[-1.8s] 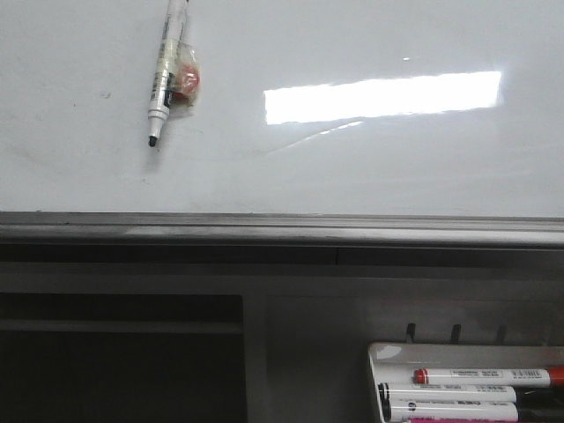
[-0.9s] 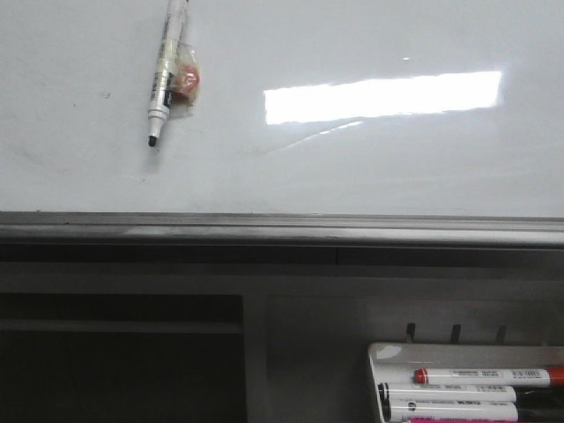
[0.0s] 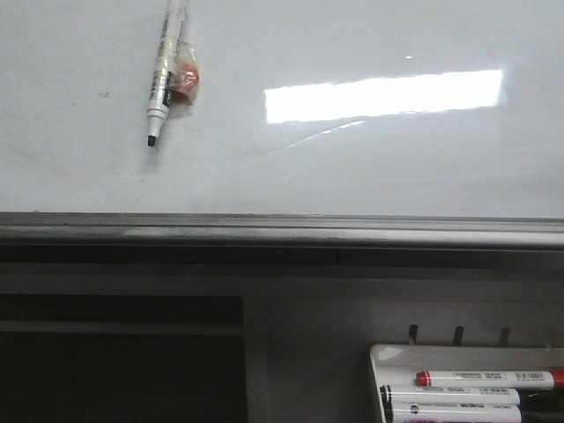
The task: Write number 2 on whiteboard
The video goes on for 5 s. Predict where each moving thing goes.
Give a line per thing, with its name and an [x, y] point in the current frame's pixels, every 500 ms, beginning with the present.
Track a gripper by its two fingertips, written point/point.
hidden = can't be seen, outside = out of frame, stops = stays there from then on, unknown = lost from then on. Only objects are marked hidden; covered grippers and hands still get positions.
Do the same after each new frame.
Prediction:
black-tipped white marker with taped red magnet: [168, 67] [168, 67] [169, 67] [157, 54] [107, 2] hidden hidden hidden hidden hidden hidden
left gripper: outside [15, 15]/[0, 18] [106, 69]/[84, 72] [180, 113]/[152, 116] outside outside outside outside outside outside outside

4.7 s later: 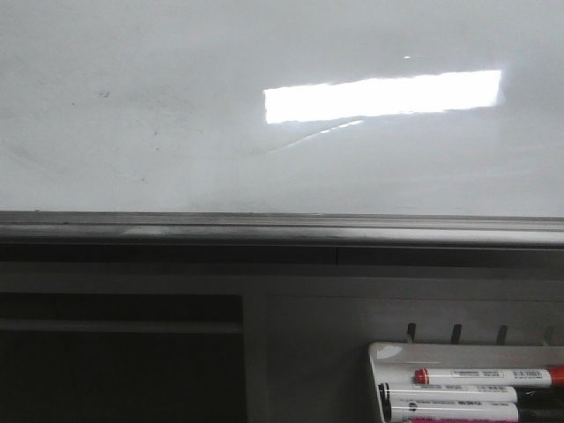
black-tipped white marker with taped red magnet: hidden hidden hidden hidden [220, 1] [257, 2] [296, 7] [315, 40] [289, 63] [372, 58] hidden
right gripper: outside outside outside outside outside outside outside [303, 27]/[323, 25] [272, 54]/[294, 49] [360, 45]/[383, 41] outside

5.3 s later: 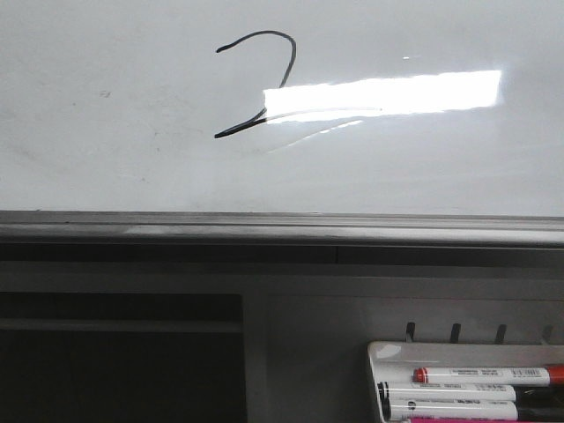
black-tipped white marker with taped red magnet: hidden hidden hidden hidden hidden [114, 47] [145, 41] [172, 42] [189, 44] stops
left gripper: outside outside outside outside outside [131, 89]/[104, 93] [161, 85]/[134, 90] [188, 86]/[161, 90] [208, 85]/[175, 90] [218, 73]/[163, 85] [227, 57]/[148, 77]

